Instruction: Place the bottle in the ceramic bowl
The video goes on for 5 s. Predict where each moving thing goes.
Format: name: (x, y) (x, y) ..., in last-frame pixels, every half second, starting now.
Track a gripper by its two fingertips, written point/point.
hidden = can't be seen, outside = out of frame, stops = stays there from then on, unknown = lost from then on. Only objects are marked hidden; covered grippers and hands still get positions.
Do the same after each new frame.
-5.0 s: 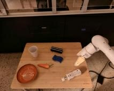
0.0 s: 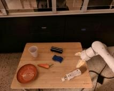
clear plastic bottle with white label: (72, 75) (72, 74) (73, 73) (73, 72) (73, 71) (73, 70) (74, 68) (74, 67) (74, 66) (75, 65) (75, 64)
robot's right gripper: (76, 67)/(74, 56) (76, 67)/(74, 56) (80, 72)/(75, 61) (82, 76)/(75, 64) (82, 79)/(74, 67) (80, 80)/(73, 68) (77, 75)/(73, 69) (76, 69)/(75, 67) (77, 65)/(76, 63) (79, 64)/(76, 59) (81, 65)/(76, 58)

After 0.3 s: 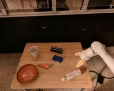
clear plastic bottle with white label: (72, 75) (72, 74) (73, 72) (73, 71) (73, 70) (74, 69) (74, 68) (74, 66) (74, 65) (75, 64) (75, 64)
robot's right gripper: (76, 67)/(74, 56) (78, 70)/(75, 58) (81, 74)/(75, 63) (82, 78)/(74, 66) (81, 79)/(73, 68) (78, 78)/(73, 70) (75, 70)/(74, 68) (76, 66)/(75, 64) (78, 64)/(76, 62) (81, 65)/(77, 59) (81, 65)/(76, 58)

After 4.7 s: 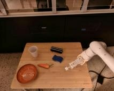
robot's right gripper: (81, 65)/(76, 58) (80, 64)/(77, 59) (79, 64)/(77, 60) (79, 65)/(75, 59) (79, 64)/(76, 60) (79, 64)/(75, 58) (81, 65)/(75, 58) (80, 64)/(76, 59) (80, 65)/(77, 60) (80, 63)/(78, 60) (79, 63)/(78, 60)

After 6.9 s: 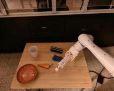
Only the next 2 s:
clear plastic bottle with white label: (64, 62) (58, 64) (53, 65) (49, 66) (45, 67)
robot's right gripper: (68, 60)/(66, 58) (62, 60)/(60, 59) (57, 61)/(54, 60) (52, 62)/(49, 61) (49, 63)/(46, 61)

